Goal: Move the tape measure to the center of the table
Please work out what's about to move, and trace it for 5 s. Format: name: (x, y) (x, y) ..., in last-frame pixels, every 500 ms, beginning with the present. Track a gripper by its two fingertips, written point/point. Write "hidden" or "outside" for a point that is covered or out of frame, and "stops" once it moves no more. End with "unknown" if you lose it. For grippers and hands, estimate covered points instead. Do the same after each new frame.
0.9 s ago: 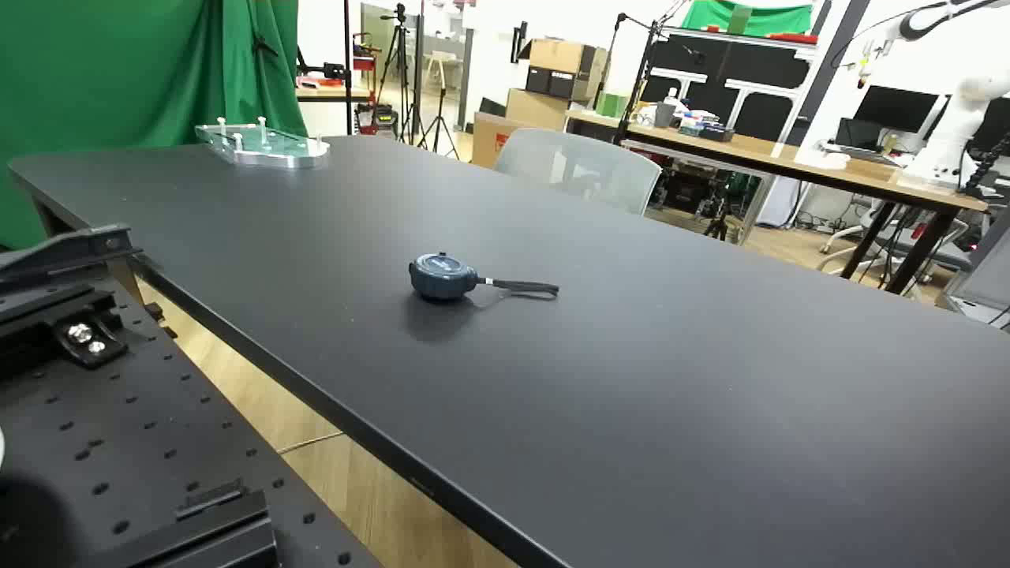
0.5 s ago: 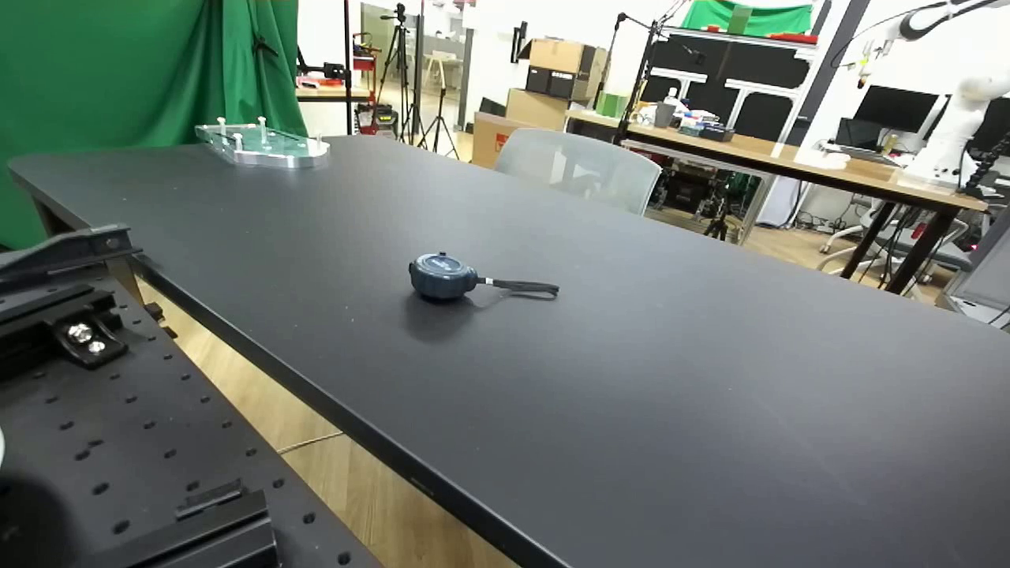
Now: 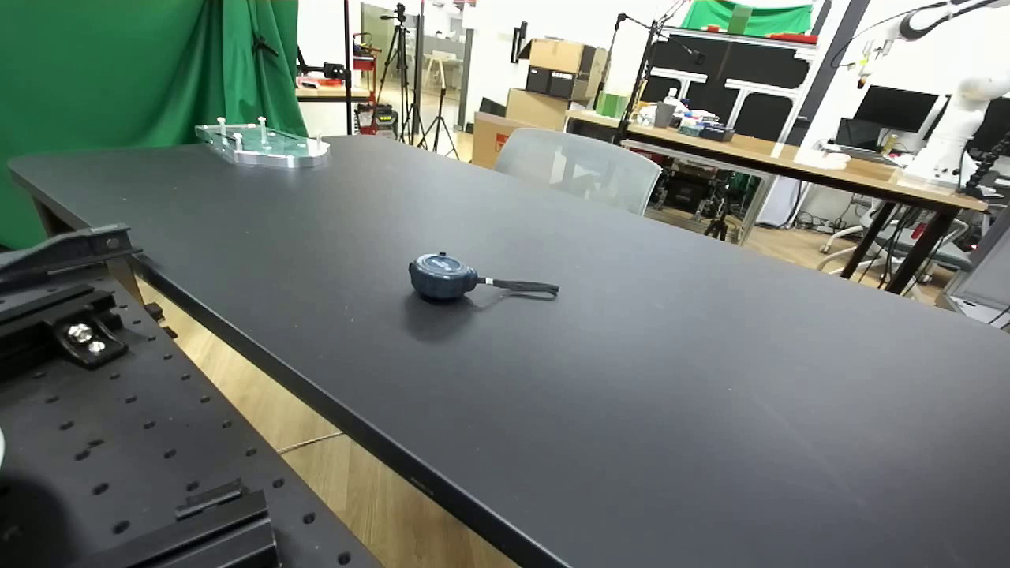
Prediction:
dark blue tape measure with strap: (447, 278) (447, 278) (447, 278) (447, 278) (447, 278) (447, 278) (447, 278) (447, 278) (453, 270) (478, 240) (494, 225)
gripper: outside outside (518, 34)/(448, 22) (517, 123)/(444, 108) (517, 132)/(444, 117) (492, 199)/(425, 177) (478, 255)/(417, 229) (468, 288)/(411, 260) (465, 292)/(424, 271) (490, 256)/(451, 237) (515, 235)/(478, 219)

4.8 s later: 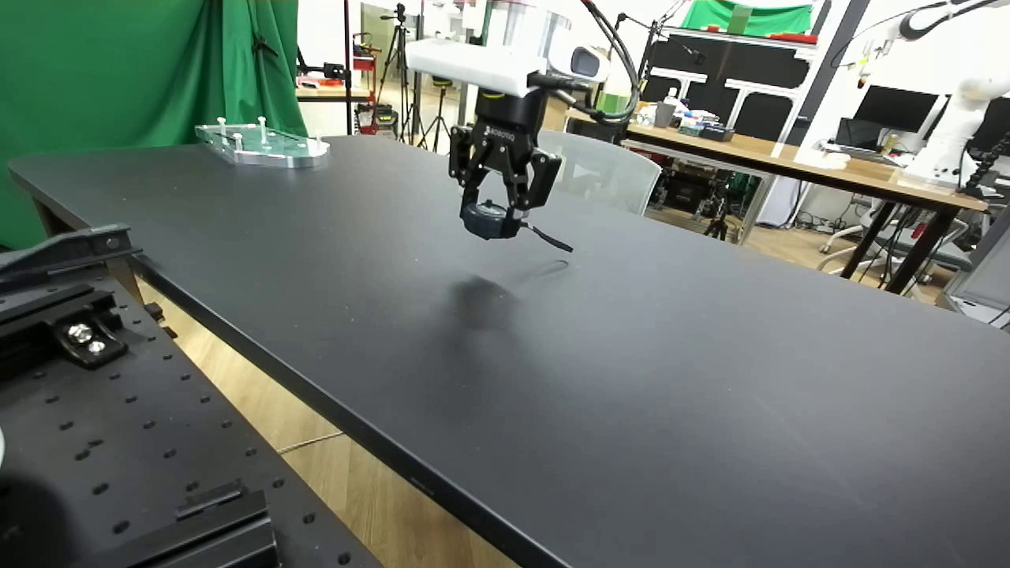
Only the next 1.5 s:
dark blue tape measure with strap: (492, 222) (497, 229) (501, 235) (505, 241)
gripper: (507, 236)/(469, 219) (518, 244)/(482, 230) (525, 250)/(480, 234) (526, 235)/(475, 218)

